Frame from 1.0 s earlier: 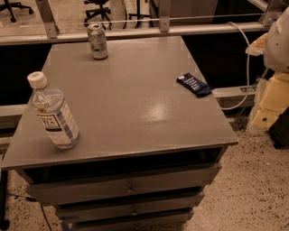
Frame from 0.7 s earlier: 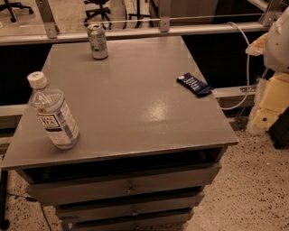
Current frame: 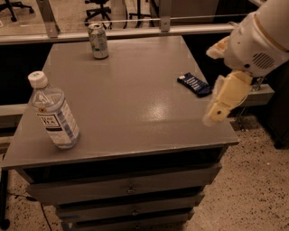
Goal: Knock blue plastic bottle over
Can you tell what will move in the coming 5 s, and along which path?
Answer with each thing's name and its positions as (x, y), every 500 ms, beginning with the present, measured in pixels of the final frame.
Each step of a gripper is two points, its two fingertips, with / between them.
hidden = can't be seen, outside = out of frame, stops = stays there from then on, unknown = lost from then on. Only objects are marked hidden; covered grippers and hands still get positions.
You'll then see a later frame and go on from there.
clear plastic bottle with white cap: (55, 115) (55, 115) (55, 115) (55, 115) (55, 112) (61, 103) (81, 83) (99, 67) (118, 74) (127, 92) (129, 105)
robot gripper: (208, 122)/(208, 53) (152, 118)/(155, 55) (103, 119)/(111, 60) (70, 126)/(83, 65) (51, 121)/(66, 75) (49, 108)/(63, 78) (70, 87)/(82, 61) (90, 73)/(96, 49) (113, 81)/(110, 57) (123, 101)/(115, 76) (125, 115)/(116, 92)

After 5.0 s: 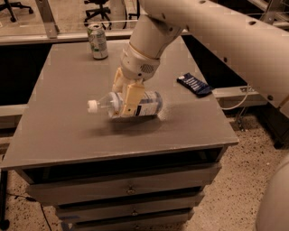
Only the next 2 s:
clear plastic bottle with white cap: (129, 105) (123, 104) (115, 110) stops
robot gripper: (125, 115)/(116, 92) (117, 114)/(109, 90) (117, 124)/(104, 79) (131, 124)/(121, 72) (158, 117)/(157, 66)

